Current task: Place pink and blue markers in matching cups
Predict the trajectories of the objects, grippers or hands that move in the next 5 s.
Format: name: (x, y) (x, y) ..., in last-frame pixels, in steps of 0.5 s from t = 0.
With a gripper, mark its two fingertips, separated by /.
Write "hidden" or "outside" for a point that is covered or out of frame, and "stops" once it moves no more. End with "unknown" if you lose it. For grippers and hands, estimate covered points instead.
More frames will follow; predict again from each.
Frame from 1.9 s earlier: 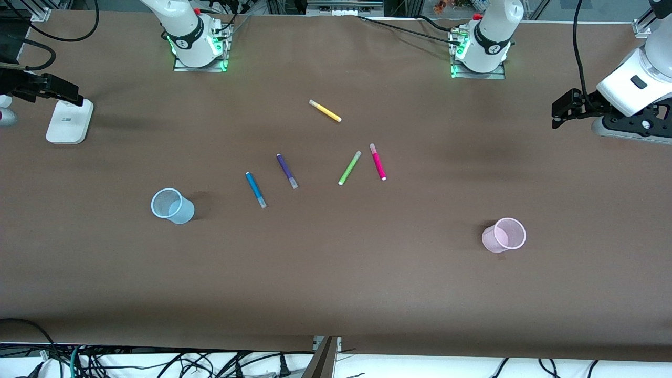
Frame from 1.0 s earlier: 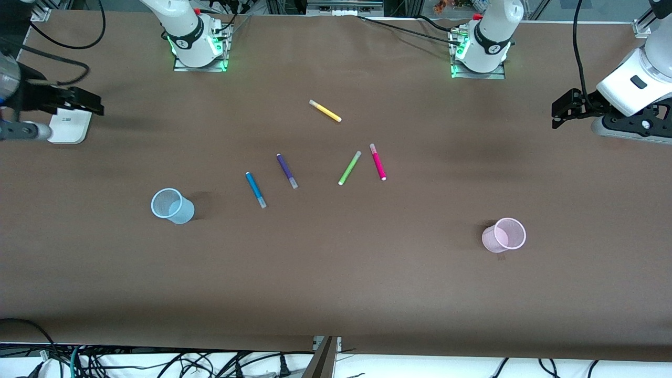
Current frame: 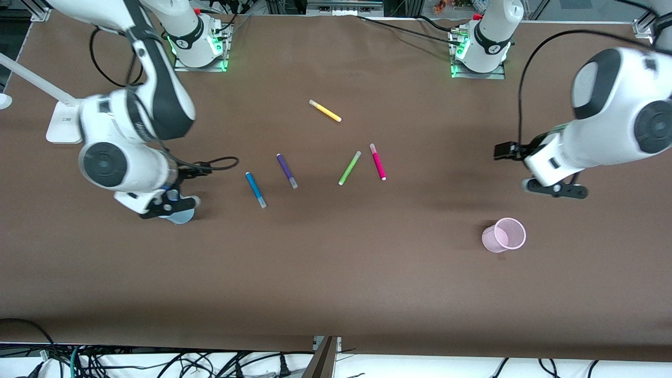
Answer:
blue marker: (255, 190) (255, 190) hidden hidden hidden hidden hidden hidden hidden hidden (169, 198)
robot's left gripper: (497, 156)/(531, 161) (423, 162)/(454, 164) (390, 164)/(418, 165) (372, 159)/(398, 159) (375, 157)/(390, 156) (378, 157)/(384, 157) (412, 153)/(418, 153) (474, 159)/(480, 160) (505, 169)/(511, 170) stops
robot's right gripper: (169, 179)/(202, 172) (216, 187)/(244, 177) (240, 193)/(266, 183) (246, 201)/(271, 191) (253, 202)/(260, 199) (253, 209)/(258, 207) (215, 206)/(220, 203) (193, 203)/(196, 198) (172, 199)/(173, 193) stops

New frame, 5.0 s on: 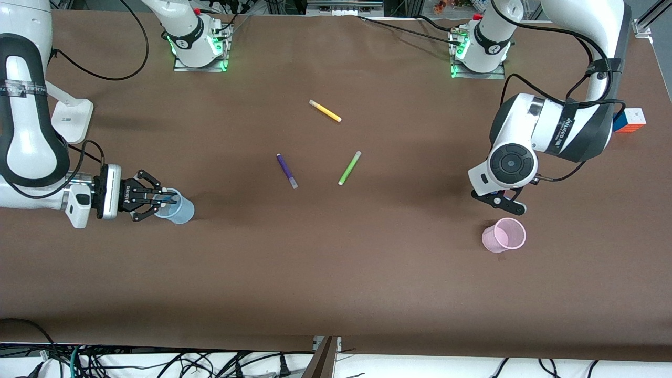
pink marker: hidden hidden (506, 198) (506, 198) (508, 202) (536, 221) (533, 228) (518, 232) (509, 234) stops
robot's left gripper: (509, 171)/(515, 173) (510, 172)/(516, 175) (510, 172)/(516, 175) (518, 181)/(524, 184) (517, 181)/(523, 185) (554, 217)/(559, 222) (545, 216)/(550, 221) (535, 216)/(539, 221) (528, 208)/(546, 229) (522, 196)/(550, 218) (514, 170)/(555, 176)
robot's right gripper: (175, 202)/(176, 196) (175, 202)/(176, 196) (173, 205)/(174, 196) (164, 219)/(168, 188) (157, 222)/(164, 191) (146, 206)/(161, 180) (122, 172)/(148, 157) (90, 136)/(128, 133) (66, 116)/(106, 115) (41, 108)/(86, 108) (21, 94)/(67, 96)

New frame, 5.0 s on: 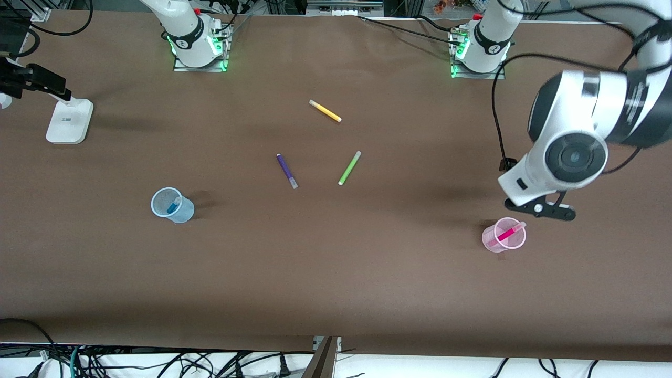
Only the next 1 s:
robot's left gripper: (514, 169)/(555, 175) (546, 143)/(591, 142) (569, 143)/(610, 138)

